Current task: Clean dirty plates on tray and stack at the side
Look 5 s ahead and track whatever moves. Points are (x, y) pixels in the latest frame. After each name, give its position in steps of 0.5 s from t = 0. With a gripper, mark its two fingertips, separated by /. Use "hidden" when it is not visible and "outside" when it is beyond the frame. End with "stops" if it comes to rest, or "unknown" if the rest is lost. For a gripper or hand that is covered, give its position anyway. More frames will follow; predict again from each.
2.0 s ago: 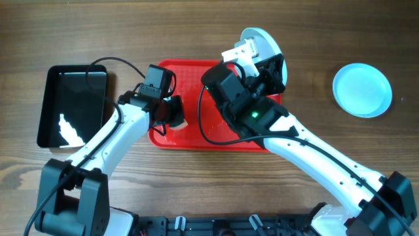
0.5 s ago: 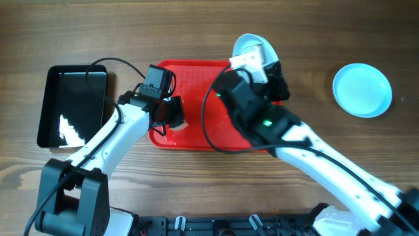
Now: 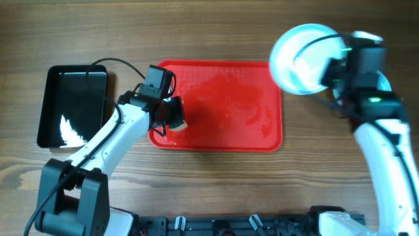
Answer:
light blue plate: (308, 59) (360, 73) (367, 78) (374, 83) (366, 87) (362, 89) stops
green and orange sponge: (177, 116) (177, 116) (177, 116) (177, 116) (177, 116) (177, 116) (156, 106) (104, 100) (83, 114) (83, 119) (83, 119)
robot's left gripper: (176, 114)/(176, 114) (176, 114)/(176, 114) (176, 114)/(176, 114) (176, 113)/(177, 113) (176, 113)/(177, 113) (176, 113)/(177, 113) (172, 106)/(172, 106) (88, 95)/(88, 95) (70, 110)/(73, 107) (69, 110)/(78, 96) (71, 106)/(71, 106)
robot's right gripper: (341, 65)/(342, 65) (387, 94)/(387, 94) (401, 108)/(401, 109) (394, 105)/(394, 105) (389, 105)/(391, 108) (383, 98)/(389, 109) (356, 77)/(360, 95) (270, 78)/(290, 92) (204, 105)/(233, 108) (197, 113)/(227, 115) (197, 118)/(226, 120)

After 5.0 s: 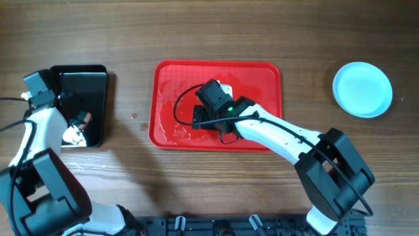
green and orange sponge: (83, 119) (83, 119) (84, 119) (84, 119) (84, 119) (83, 119) (81, 119) (80, 119) (78, 118) (75, 116) (73, 115)
robot's left gripper: (71, 106)/(71, 106) (69, 112)/(69, 111) (73, 112)/(73, 112) (75, 107)/(75, 107) (85, 118)/(85, 118) (69, 102)/(69, 102) (68, 109)/(68, 109) (69, 109)/(69, 109) (78, 117)/(95, 91) (91, 133)/(107, 106) (91, 133)/(107, 106)
robot's right gripper: (197, 118)/(226, 120) (197, 118)/(226, 119) (197, 117)/(226, 119) (197, 116)/(226, 118) (197, 116)/(226, 118) (197, 116)/(226, 118) (197, 116)/(226, 118) (197, 116)/(226, 117) (204, 122)/(234, 124) (205, 133)/(239, 132) (207, 132)/(242, 131)

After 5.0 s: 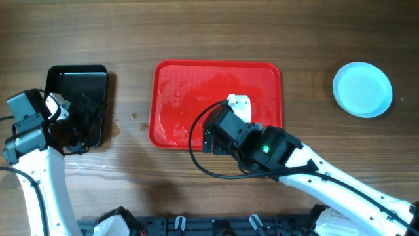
robot's right gripper: (207, 132)/(242, 131) (207, 132)/(242, 131) (217, 122)/(252, 123) (242, 112)/(273, 119) (268, 126)/(290, 130) (285, 123)/(309, 124) (299, 120)/(326, 122) (311, 120)/(347, 122) stops

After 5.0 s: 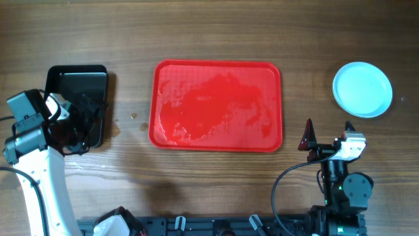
robot's left gripper: (91, 133)/(107, 106) (79, 136)/(98, 108) (102, 151)/(123, 129) (121, 148)/(144, 136) (117, 131)/(142, 124) (113, 129)/(139, 123) (108, 127)/(139, 124) (105, 127)/(138, 125) (105, 127)/(138, 125) (105, 126)/(140, 125) (108, 125)/(144, 127)

